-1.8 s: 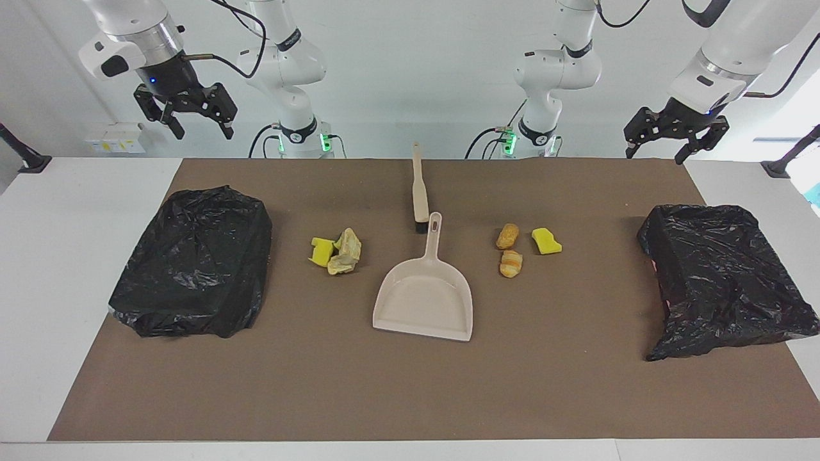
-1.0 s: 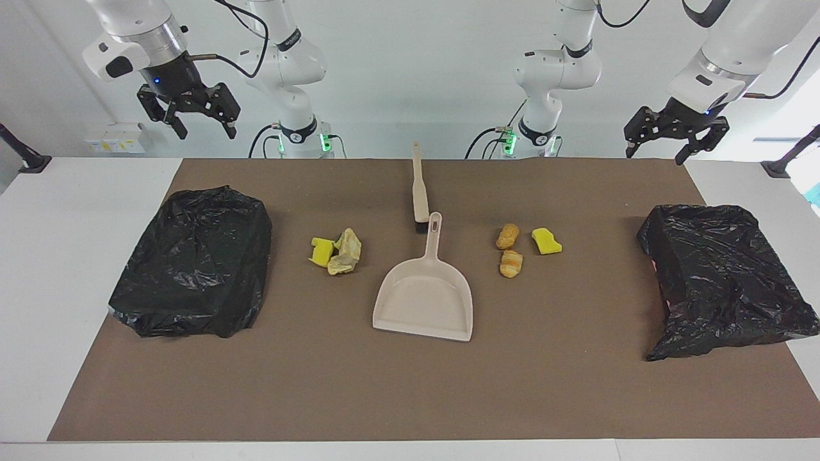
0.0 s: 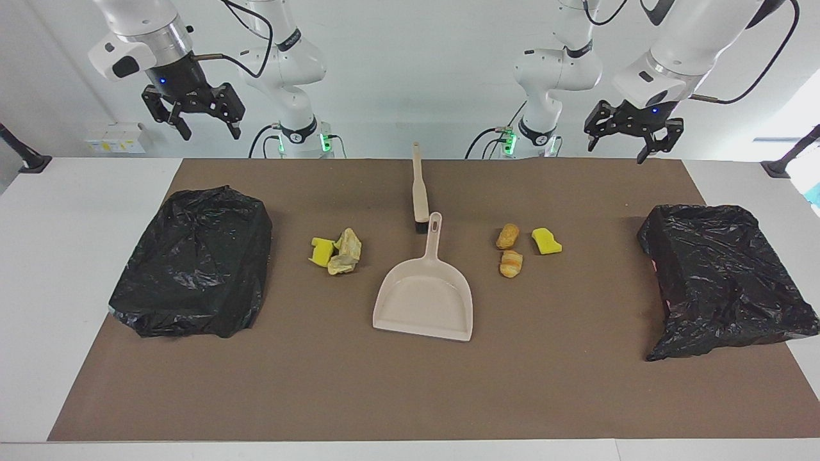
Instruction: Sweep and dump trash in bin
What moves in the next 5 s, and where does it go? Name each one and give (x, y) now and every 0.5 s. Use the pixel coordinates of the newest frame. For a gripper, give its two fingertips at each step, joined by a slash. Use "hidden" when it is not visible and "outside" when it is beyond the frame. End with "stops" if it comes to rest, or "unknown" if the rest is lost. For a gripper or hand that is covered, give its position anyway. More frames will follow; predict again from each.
beige hand brush: (419, 195) (419, 195) (419, 195) (419, 195) (419, 195) (419, 195) (419, 195) (414, 195) (442, 190) (481, 200) (552, 227)
robot's left gripper: (594, 148)/(640, 159) (540, 130)/(583, 143) (474, 108)/(514, 114) (428, 120)/(464, 124) (411, 150)/(443, 155) (401, 164)/(430, 168) (404, 171)/(428, 175) (417, 172)/(425, 173) (449, 165)/(458, 164) (495, 184)/(504, 183) (552, 202)/(562, 202)
robot's right gripper: (190, 137)/(235, 136) (190, 135)/(236, 135) (190, 135)/(236, 135) (190, 135)/(235, 135) (190, 136)/(235, 135) (188, 136)/(234, 135) (184, 136)/(230, 136) (183, 136)/(229, 136) (183, 136)/(230, 136) (238, 151)/(283, 151) (334, 210)/(374, 214)

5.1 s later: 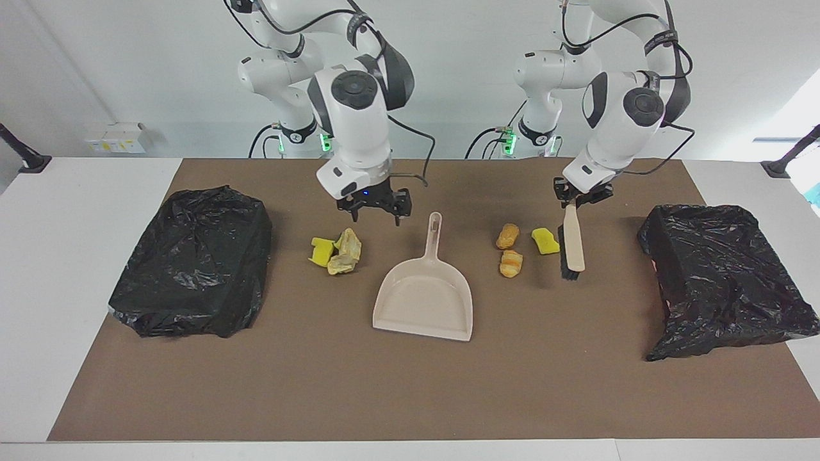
beige dustpan: (424, 293) (424, 293) (424, 293) (423, 294) (434, 293) (428, 244) (427, 234) (439, 229) stops
beige hand brush: (571, 234) (582, 239) (577, 239) (577, 239) (577, 239) (579, 239) (583, 234) (571, 232) (547, 235) (506, 229) (472, 218)
brown potato: (507, 236) (507, 236) (507, 236) (507, 236) (507, 236) (507, 236) (507, 236) (507, 236) (505, 235) (463, 225) (432, 222)
golden bread piece: (510, 264) (510, 264) (510, 264) (510, 264) (510, 264) (510, 264) (510, 264) (510, 264) (510, 264) (484, 256) (452, 245)
yellow sponge piece: (546, 241) (546, 241) (546, 241) (546, 241) (546, 241) (546, 241) (546, 241) (546, 241) (529, 241) (491, 231) (456, 218)
robot's left gripper: (563, 205)/(573, 206) (577, 212)/(586, 213) (572, 213)/(582, 214) (572, 213)/(581, 214) (571, 213)/(580, 214) (571, 213)/(580, 214) (573, 210)/(582, 209) (556, 208)/(565, 207) (537, 216)/(545, 214) (506, 212)/(515, 212) (456, 187)/(464, 189)
robot's right gripper: (358, 219)/(396, 223) (415, 228)/(449, 233) (414, 231)/(447, 237) (429, 232)/(441, 234) (417, 231)/(429, 230) (373, 198)/(382, 192) (360, 202)/(366, 193) (379, 208)/(384, 199) stops

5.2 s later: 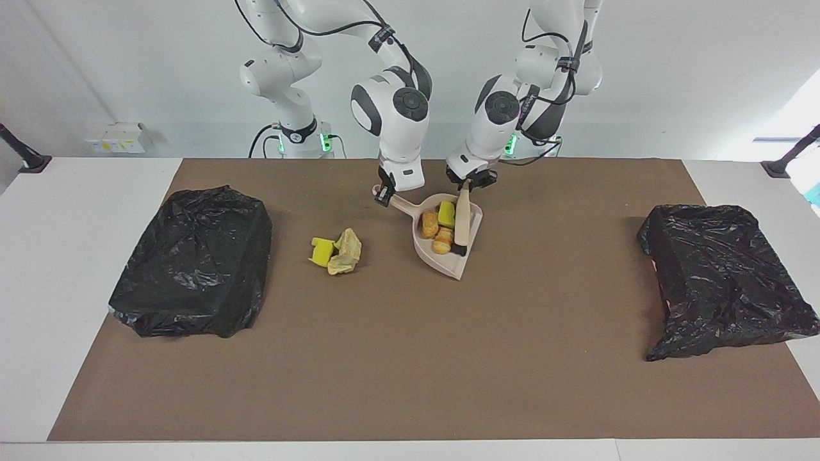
beige hand brush: (463, 214) (506, 225) (504, 223) (484, 216) (471, 209) (465, 200) (481, 198) (489, 199) (489, 197) (504, 189) (505, 195)
yellow sponge piece: (447, 214) (486, 228) (482, 227) (469, 224) (454, 215) (444, 206) (458, 209) (465, 210) (465, 209) (480, 208) (477, 205)
robot's left gripper: (459, 187)/(468, 189) (498, 199)/(507, 199) (497, 197)/(506, 197) (480, 190)/(489, 192) (454, 175)/(463, 177) (461, 167)/(469, 169) (482, 174)/(490, 175) (496, 176)/(504, 179) (502, 172)/(510, 176) (515, 168)/(522, 171) (502, 178)/(510, 181)

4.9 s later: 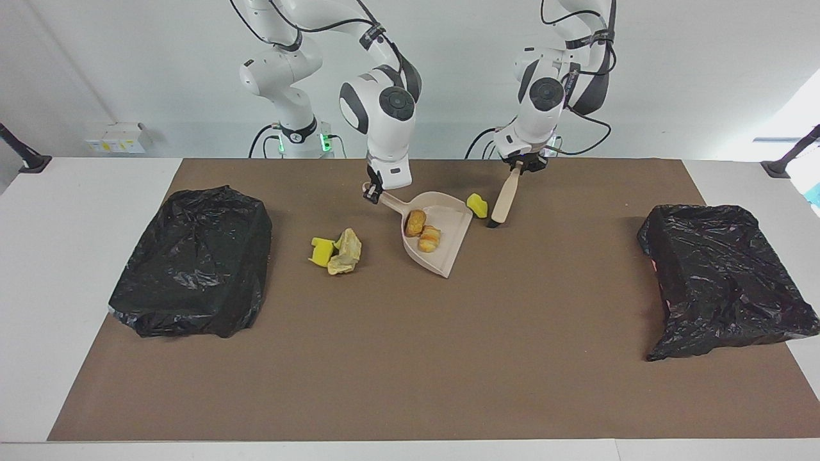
beige dustpan: (433, 228) (433, 228) (433, 228) (433, 228) (427, 228) (415, 229) (301, 218) (195, 213) (169, 215) stops
beige hand brush: (507, 192) (496, 208) (478, 215) (466, 222) (477, 226) (488, 218) (461, 200) (451, 195) stops
brown potato: (415, 223) (415, 223) (415, 223) (415, 223) (408, 223) (395, 223) (284, 209) (179, 203) (155, 206) (203, 219) (233, 226)
golden bread piece: (429, 239) (429, 239) (429, 239) (429, 239) (423, 239) (410, 240) (296, 229) (188, 225) (167, 229) (215, 246) (228, 253)
yellow sponge piece: (477, 205) (477, 206) (463, 205) (450, 207) (439, 208) (432, 207) (329, 194) (230, 192) (202, 196) stops
robot's left gripper: (503, 176)/(511, 178) (497, 185)/(505, 187) (460, 192)/(469, 193) (449, 199)/(457, 200) (481, 203)/(490, 203) (469, 183)/(478, 182) (442, 175)/(450, 174) (441, 183)/(471, 180) (495, 193)/(531, 195) (574, 202)/(612, 203) (612, 197)/(652, 195)
robot's right gripper: (374, 202)/(379, 194) (374, 202)/(379, 194) (374, 202)/(379, 194) (374, 202)/(379, 194) (368, 202)/(373, 194) (338, 198)/(345, 190) (221, 178)/(231, 169) (114, 166)/(127, 159) (87, 170)/(99, 162) (86, 176)/(96, 166) (85, 178)/(94, 168)

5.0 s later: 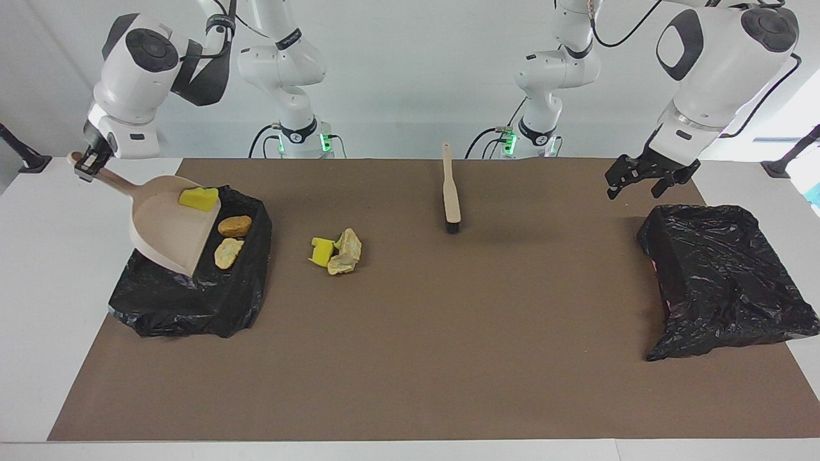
beige dustpan: (169, 218) (161, 220) (160, 216) (197, 214) (261, 210) (344, 238) (417, 284) (464, 322) stops
yellow sponge piece: (199, 199) (192, 201) (209, 206) (206, 209) (202, 213) stops
robot's left gripper: (613, 196)/(654, 194) (613, 188)/(654, 187) (612, 181)/(654, 180) (618, 169)/(661, 168) (618, 168)/(661, 170) (618, 168)/(662, 170) (618, 168)/(662, 170) (618, 168)/(662, 170) (618, 168)/(662, 170) (616, 168)/(660, 170) (591, 178)/(635, 183)
robot's right gripper: (84, 178)/(93, 168) (76, 177)/(85, 167) (91, 169)/(98, 158) (79, 144)/(89, 133) (183, 124)/(194, 118) (297, 164)/(311, 161) (405, 220)/(418, 220) (445, 254)/(457, 253) (448, 259)/(460, 258) (443, 236)/(480, 234) (429, 172)/(466, 168)

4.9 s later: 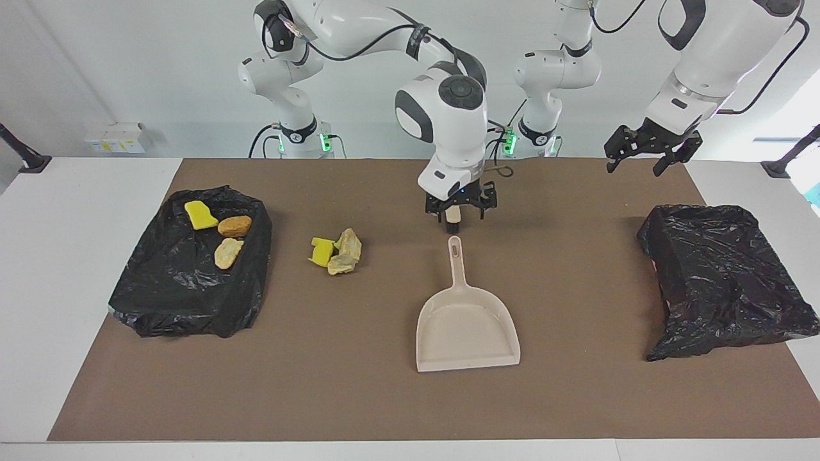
beige dustpan: (466, 325) (466, 325) (466, 325) (466, 325) (466, 325) (466, 325) (466, 325) (468, 324) (461, 313) (450, 297) (444, 268)
beige hand brush: (451, 195) (451, 195) (451, 195) (451, 195) (451, 195) (449, 193) (384, 168) (336, 195) (305, 218) (299, 229) (300, 230)
robot's left gripper: (599, 175)/(642, 178) (556, 204)/(598, 211) (503, 236)/(541, 245) (462, 250)/(498, 256) (453, 258)/(488, 258) (445, 259)/(481, 258) (445, 261)/(470, 260) (450, 262)/(462, 261) (463, 252)/(475, 253) (482, 229)/(493, 236) (503, 229)/(508, 240)
robot's right gripper: (431, 183)/(469, 179) (431, 160)/(464, 155) (436, 164)/(466, 160) (433, 164)/(461, 160) (442, 165)/(453, 164) (433, 151)/(442, 150) (377, 133)/(386, 134) (324, 160)/(334, 161) (298, 186)/(308, 186) (292, 194)/(301, 195) (299, 194)/(308, 195)

